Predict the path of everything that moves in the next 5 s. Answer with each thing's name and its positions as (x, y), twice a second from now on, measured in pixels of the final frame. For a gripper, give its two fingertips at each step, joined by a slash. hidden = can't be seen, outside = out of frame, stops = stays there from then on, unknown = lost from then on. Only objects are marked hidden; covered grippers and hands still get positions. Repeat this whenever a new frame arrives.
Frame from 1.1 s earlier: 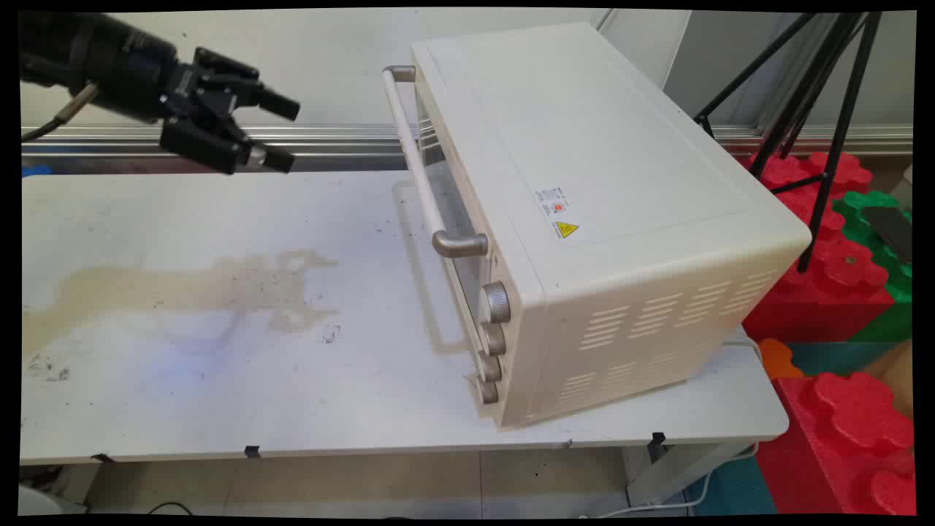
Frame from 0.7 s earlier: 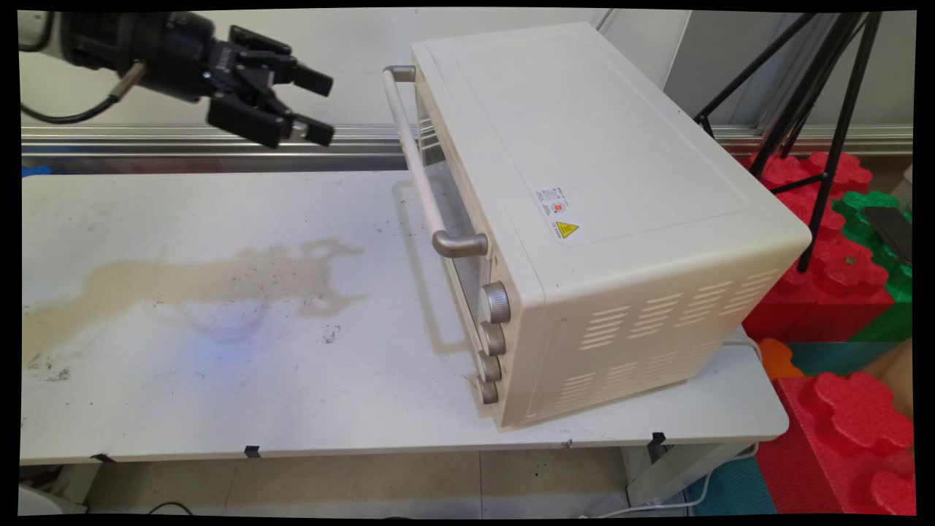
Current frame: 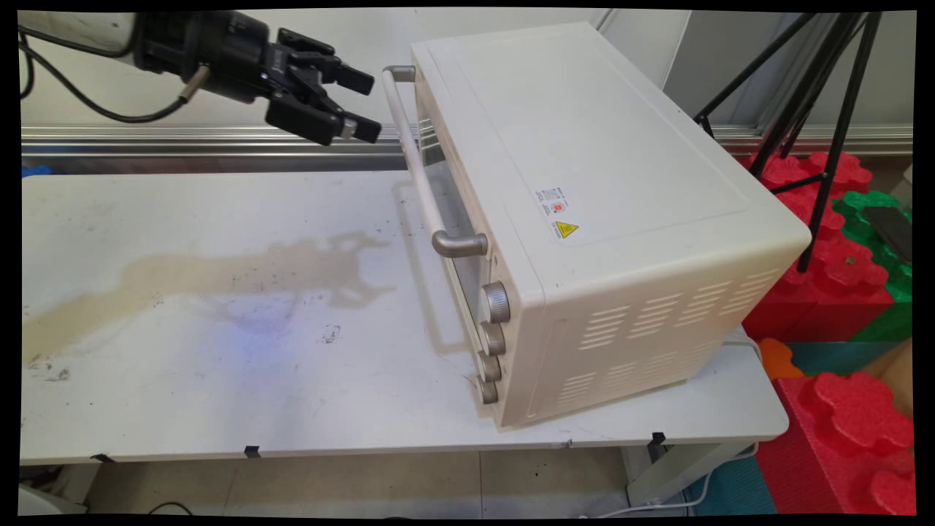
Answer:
oven door with handle: (444, 206) (444, 206) (444, 206) (444, 206) (444, 206) (443, 207) (430, 213) (414, 221) (398, 230) (382, 242) (374, 254)
black robot gripper: (371, 85)/(377, 133) (393, 93)/(402, 138) (413, 114)/(419, 134) (417, 132)/(426, 131) (423, 144)/(434, 138) (425, 148)/(435, 142) (408, 161)/(418, 156) (379, 180)/(389, 176) (349, 200)/(358, 197) (320, 222)/(329, 221) (298, 243)/(307, 241)

